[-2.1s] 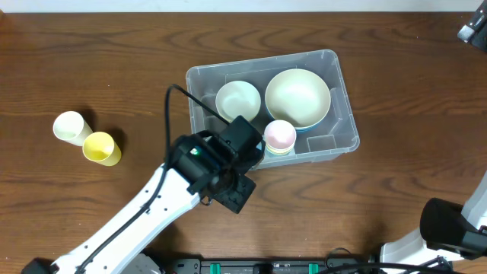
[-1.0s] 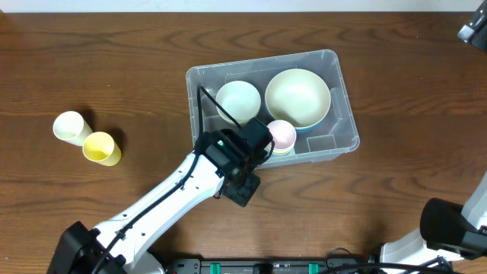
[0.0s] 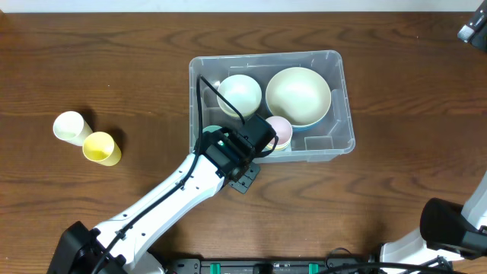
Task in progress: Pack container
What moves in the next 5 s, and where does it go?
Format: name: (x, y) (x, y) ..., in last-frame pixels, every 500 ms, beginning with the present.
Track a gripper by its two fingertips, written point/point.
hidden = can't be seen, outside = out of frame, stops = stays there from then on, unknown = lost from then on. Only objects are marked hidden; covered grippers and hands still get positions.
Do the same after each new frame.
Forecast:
yellow cup: (102, 149) (102, 149) (102, 149) (102, 149) (119, 134) (146, 110) (175, 96) (207, 129) (210, 135) stops
robot's left gripper: (227, 165)/(244, 177) (218, 162)/(238, 176) (102, 127)/(144, 118) (76, 142)/(108, 122) (102, 145)/(119, 133) (127, 135)/(128, 134) (193, 96)/(194, 96) (226, 133)/(227, 134) (211, 130)/(230, 138) (191, 105)/(217, 114) (104, 81)/(142, 77)

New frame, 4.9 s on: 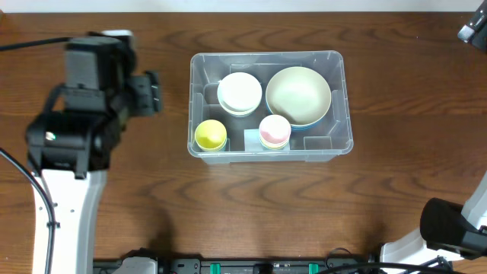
white cup: hidden (73, 129) (74, 127) (96, 106) (118, 86) (147, 86) (185, 109) (206, 125) (209, 132) stops
robot's left gripper: (116, 81)/(154, 80) (78, 86)/(110, 76) (65, 123)/(92, 108) (90, 128)/(94, 125) (116, 109)/(117, 109) (188, 78)/(189, 78) (211, 120)/(212, 120) (221, 130)/(222, 130) (206, 132)/(215, 136) (191, 132)/(204, 136) (135, 121)/(189, 141)

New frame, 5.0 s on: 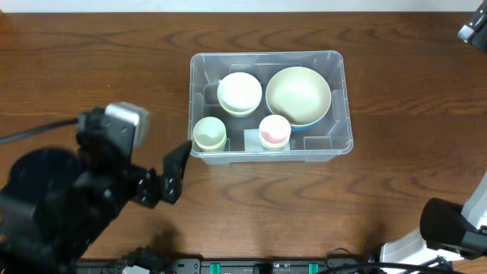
robot's left gripper: (137, 119)/(190, 139) (94, 179)/(153, 197) (58, 232)/(120, 231) (113, 144)/(162, 148) (139, 150)/(179, 153) (142, 153)/(181, 156) stops
robot's right gripper: (479, 22)/outside (479, 22)/outside (479, 22)/outside (479, 22)/outside (479, 22)/outside (479, 22)/outside (479, 22)/outside (476, 21)/outside (468, 109)/outside (456, 156)/outside (405, 137)/(446, 148)

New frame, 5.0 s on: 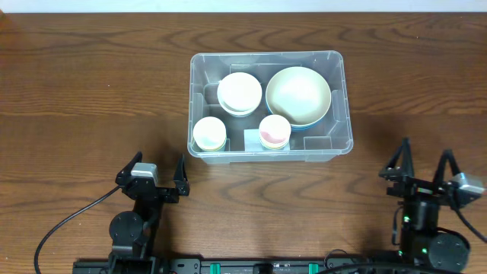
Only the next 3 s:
robot's right gripper: (405, 137)/(446, 148) (382, 144)/(418, 153) (371, 150)/(411, 156) stops

